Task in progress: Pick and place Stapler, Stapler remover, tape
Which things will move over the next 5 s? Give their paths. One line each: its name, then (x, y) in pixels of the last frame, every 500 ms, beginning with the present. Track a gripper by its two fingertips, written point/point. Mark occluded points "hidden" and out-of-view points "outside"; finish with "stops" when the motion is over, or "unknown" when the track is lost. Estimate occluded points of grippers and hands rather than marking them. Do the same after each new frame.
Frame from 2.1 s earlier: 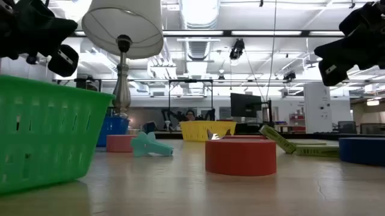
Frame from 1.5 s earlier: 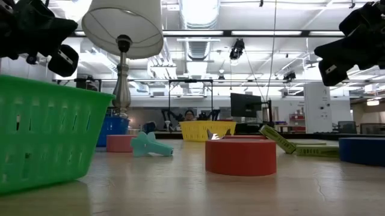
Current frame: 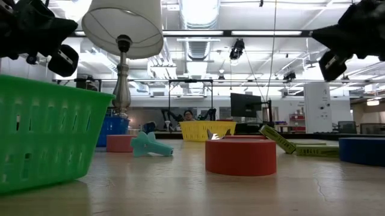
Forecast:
blue tape roll: (368, 151) (368, 151) (368, 151) (368, 151) (368, 146) (368, 141) (367, 138) (338, 118) (268, 82) (224, 83) (217, 104)
robot's left gripper: (76, 35)/(75, 33) (78, 18)/(77, 17) (81, 33)/(81, 32) (87, 6)/(87, 4) (101, 10)/(100, 8) (110, 14)/(110, 11) (112, 17)/(111, 14) (113, 22)/(112, 19) (113, 25)/(113, 22) stops
robot's right gripper: (308, 37)/(308, 37) (295, 43)/(295, 44) (326, 56)/(328, 73) (351, 89)/(353, 102) (379, 139)/(375, 144) (357, 130)/(356, 133) (371, 149)/(369, 149) (360, 137)/(360, 137) (260, 87)/(262, 88) (226, 87)/(228, 88) (219, 108)/(221, 109)

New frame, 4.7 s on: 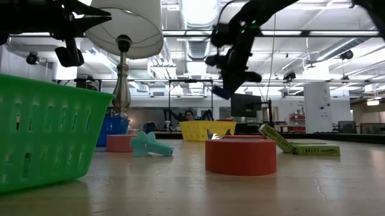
blue tape roll: (221, 92) (214, 112) hidden hidden hidden hidden hidden hidden hidden hidden hidden
red tape roll: (244, 145) (244, 145) (244, 145) (244, 145) (244, 145) (244, 145) (244, 145) (244, 145) (245, 145) (244, 142) (236, 117)
yellow-green staple box: (277, 139) (277, 139) (277, 139) (277, 139) (277, 139) (277, 139) (277, 139) (277, 139) (281, 139) (283, 144) (283, 148)
yellow-green staple box: (317, 150) (317, 150) (317, 150) (317, 150) (317, 150) (317, 150) (317, 150) (317, 150) (323, 150) (327, 150) (327, 150)
robot's left gripper: (114, 25)/(113, 23) (114, 26)/(113, 23) (114, 26)/(113, 24) (113, 27)/(113, 24) (113, 27)/(113, 24) (113, 25)/(113, 22) (112, 23)/(112, 21) (113, 25)/(112, 22) (113, 26)/(112, 23) (112, 30)/(111, 15) (112, 27)/(111, 17)
robot's right gripper: (225, 98)/(226, 98) (216, 114)/(217, 114) (221, 127)/(222, 127) (221, 128)/(227, 127) (216, 102)/(221, 103) (211, 77)/(214, 80) (221, 88)/(223, 94) (245, 129)/(246, 131) (252, 147)/(253, 148) (243, 146)/(245, 147) (240, 130)/(241, 131)

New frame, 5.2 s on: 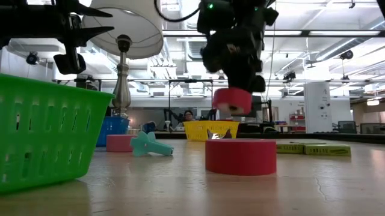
red tape roll: (232, 101) (227, 106) (221, 111) (215, 116) (220, 120) (220, 121) hidden hidden hidden hidden hidden
robot's left gripper: (112, 27)/(111, 17) (113, 29)/(112, 18) (113, 30)/(112, 19) (113, 30)/(112, 19) (113, 30)/(112, 20) (113, 30)/(112, 20) (113, 30)/(112, 20) (113, 30)/(112, 20) (112, 28)/(111, 17) (114, 32)/(113, 22) (115, 35)/(114, 25)
robot's right gripper: (233, 108)/(235, 109) (228, 90)/(230, 91) (218, 97)/(219, 98) (218, 119)/(220, 120) (222, 123)/(224, 123) (222, 125)/(224, 125) (222, 127)/(227, 127) (220, 111)/(226, 112) (212, 81)/(216, 86) (228, 97)/(231, 103) (238, 131)/(238, 137)

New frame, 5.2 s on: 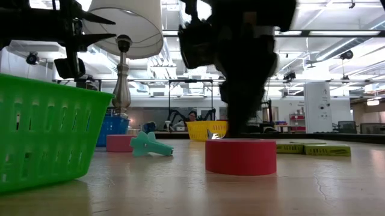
red tape roll: (241, 157) (248, 153) (228, 121) (207, 98) (210, 102) (211, 107) (209, 116) (210, 121) hidden hidden hidden
robot's left gripper: (114, 34)/(114, 24) (114, 34)/(113, 24) (114, 36)/(113, 25) (114, 36)/(113, 26) (114, 37)/(114, 26) (114, 36)/(114, 26) (114, 37)/(114, 27) (114, 37)/(114, 26) (114, 36)/(113, 26) (115, 41)/(115, 27) (116, 44)/(117, 30)
robot's right gripper: (232, 133)/(232, 139) (250, 159)/(248, 163) (222, 132)/(223, 133) (205, 94)/(206, 94) (210, 89)/(212, 90) (211, 110)/(212, 111) (212, 121)/(214, 121) (211, 123)/(213, 123) (210, 122)/(217, 121) (202, 101)/(209, 101) (209, 112)/(214, 112)

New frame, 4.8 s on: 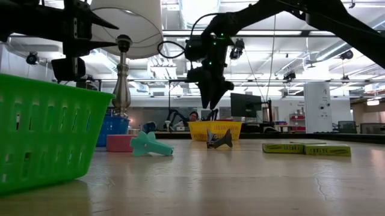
pink tape roll: (122, 143) (122, 143) (122, 143) (122, 143) (122, 143) (122, 143) (121, 143) (126, 129) (149, 37) hidden hidden
robot's left gripper: (116, 44)/(117, 30) (116, 45)/(117, 30) (116, 44)/(117, 30) (106, 69)/(109, 56) (113, 88)/(108, 82) (121, 122)/(112, 122) (121, 139)/(113, 141) (122, 134)/(120, 135) (155, 22)/(155, 20) outside outside
robot's right gripper: (205, 108)/(211, 109) (212, 119)/(215, 119) (213, 127)/(213, 127) (204, 94)/(204, 94) (203, 66)/(203, 66) (209, 61)/(209, 61) (214, 65)/(214, 65) (215, 62)/(215, 62) (215, 14)/(215, 14) outside outside

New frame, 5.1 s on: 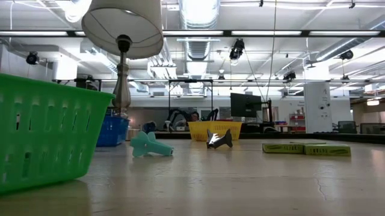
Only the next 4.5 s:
pink tape roll: hidden hidden hidden hidden hidden (198, 13) (201, 62) (205, 99) (209, 117) (209, 121)
robot's right gripper: outside outside outside outside outside (191, 11)/(201, 23) (193, 61)/(204, 70) (197, 101)/(209, 108) (201, 117)/(214, 123) (201, 119)/(214, 125)

